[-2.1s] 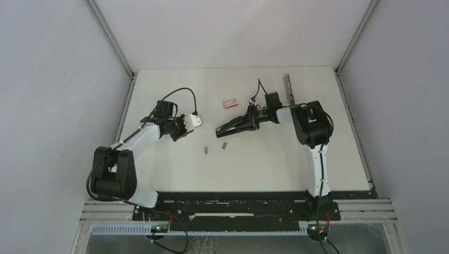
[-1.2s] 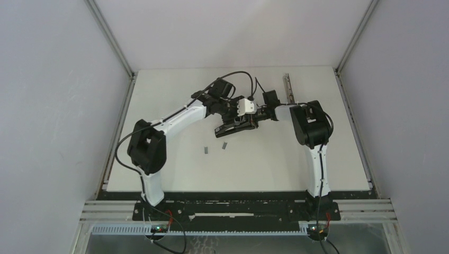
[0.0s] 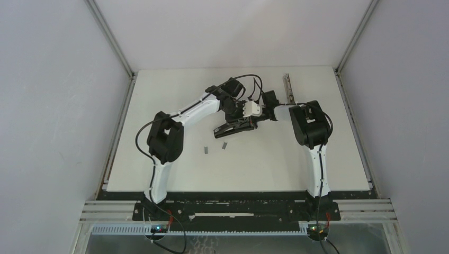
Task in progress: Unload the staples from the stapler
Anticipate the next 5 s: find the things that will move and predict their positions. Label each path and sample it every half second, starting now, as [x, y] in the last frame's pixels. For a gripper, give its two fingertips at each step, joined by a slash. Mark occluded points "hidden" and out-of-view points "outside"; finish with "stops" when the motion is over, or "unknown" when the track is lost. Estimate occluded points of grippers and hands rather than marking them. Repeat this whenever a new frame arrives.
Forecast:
black stapler: [234, 127] [232, 126] [227, 128] stops
robot's left gripper: [238, 119]/[238, 126] [220, 112]/[222, 118] [196, 124]/[198, 129] [190, 130]/[192, 135] [188, 135]/[189, 140] [186, 134]/[188, 141] [187, 131]/[189, 139] [201, 125]/[203, 134] [207, 129]/[208, 136] [207, 132]/[208, 136] [210, 129]/[211, 133]
robot's right gripper: [234, 128]/[235, 130] [236, 126]/[238, 128] [237, 126]/[238, 127] [238, 126]/[239, 127] [238, 126]/[239, 127] [239, 125]/[240, 126] [238, 123]/[242, 127] [239, 122]/[243, 127] [239, 122]/[243, 127] [239, 122]/[243, 127] [243, 121]/[248, 126]

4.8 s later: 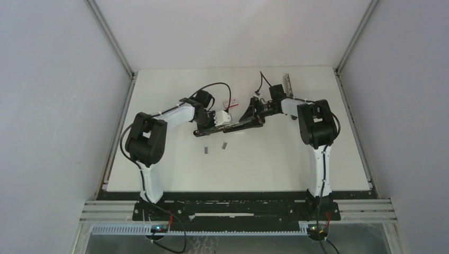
black stapler: [227, 128] [226, 128] [224, 127] [223, 126] [223, 125] [226, 126] [229, 126] [232, 128] [234, 129] stops
robot's left gripper: [209, 130]/[209, 134] [213, 128]/[213, 132] [209, 129]/[210, 133] [207, 128]/[208, 132] [207, 126]/[208, 130] [212, 126]/[213, 130] [217, 125]/[217, 129] [219, 126]/[219, 131] stops
robot's right gripper: [241, 121]/[245, 126] [247, 119]/[251, 125] [253, 117]/[259, 124] [252, 112]/[260, 113] [239, 103]/[246, 100] [229, 111]/[235, 108] [229, 121]/[233, 119] [228, 129]/[230, 128] [229, 134]/[230, 133] stops

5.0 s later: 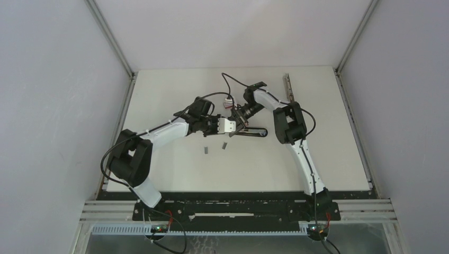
robot's left gripper: [219, 127]/[219, 132] [219, 127]/[219, 131] [219, 127]/[219, 131] [219, 127]/[219, 132] [217, 117]/[219, 128] [215, 110]/[219, 129] [194, 105]/[204, 124] [181, 115]/[192, 132] [177, 119]/[190, 136] stops
robot's right gripper: [229, 136]/[229, 136] [229, 136]/[229, 136] [229, 134]/[229, 134] [229, 134]/[229, 135] [228, 132]/[228, 132] [228, 132]/[229, 133] [230, 131]/[232, 130] [230, 131]/[232, 128] [229, 130]/[231, 127] [230, 126]/[233, 122] [230, 123]/[232, 118]

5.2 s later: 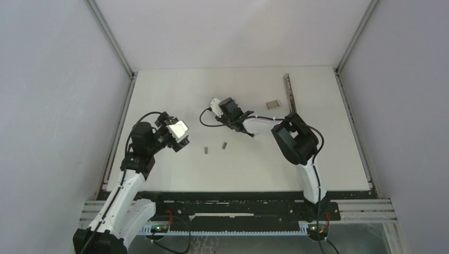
black stapler: [235, 121] [234, 121] [233, 121] [234, 122] [236, 123] [237, 126] [232, 134] [231, 135] [232, 135] [230, 131] [221, 123]
robot's left gripper: [174, 118]/[187, 135] [173, 117]/[187, 134] [175, 118]/[188, 135] [182, 122]/[191, 141] [193, 117]/[198, 137] [205, 115]/[206, 136] [209, 119]/[208, 139] [209, 123]/[209, 136] [209, 129]/[209, 135] [208, 129]/[208, 135] [203, 126]/[203, 132]
robot's right gripper: [230, 122]/[232, 117] [228, 120]/[231, 116] [229, 122]/[232, 118] [228, 126]/[230, 123] [230, 130]/[232, 128] [226, 132]/[228, 130] [221, 140]/[222, 139] [220, 141]/[220, 140] [220, 141]/[220, 140] [221, 137]/[222, 136] [228, 118]/[235, 116]

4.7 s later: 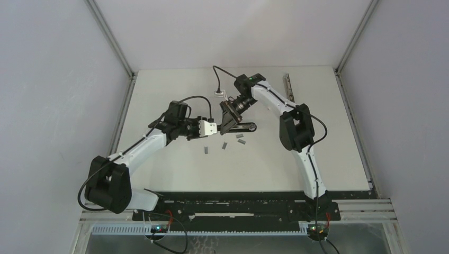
black stapler: [226, 128] [218, 119] [205, 108] [192, 96] [183, 89] [177, 92] [177, 92] [177, 94] stops
robot's left gripper: [205, 128]/[205, 133] [200, 124]/[202, 129] [188, 119]/[191, 124] [180, 109]/[184, 112] [175, 105]/[180, 106] [170, 106]/[175, 106] [171, 105]/[176, 106] [172, 110]/[177, 110] [172, 110]/[178, 110] [171, 109]/[178, 109] [162, 97]/[176, 98]
robot's right gripper: [222, 133]/[225, 131] [236, 107]/[244, 105] [246, 102]/[257, 101] [256, 97]/[267, 96] [265, 97]/[277, 97] [269, 101]/[281, 102] [269, 102]/[281, 103] [269, 102]/[280, 103] [269, 102]/[280, 103] [268, 102]/[280, 103] [272, 102]/[285, 101]

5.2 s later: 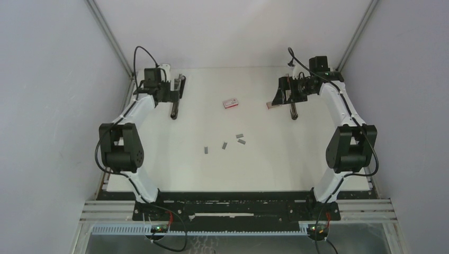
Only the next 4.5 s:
robot's left gripper: [157, 96]/[176, 98] [150, 101]/[170, 106] [142, 117]/[163, 122] [145, 123]/[165, 129] [147, 123]/[167, 130] stops
robot's right gripper: [272, 104]/[286, 102] [262, 113]/[277, 107] [267, 96]/[284, 93] [270, 92]/[281, 91] [278, 96]/[284, 96] [279, 100]/[284, 101] stops

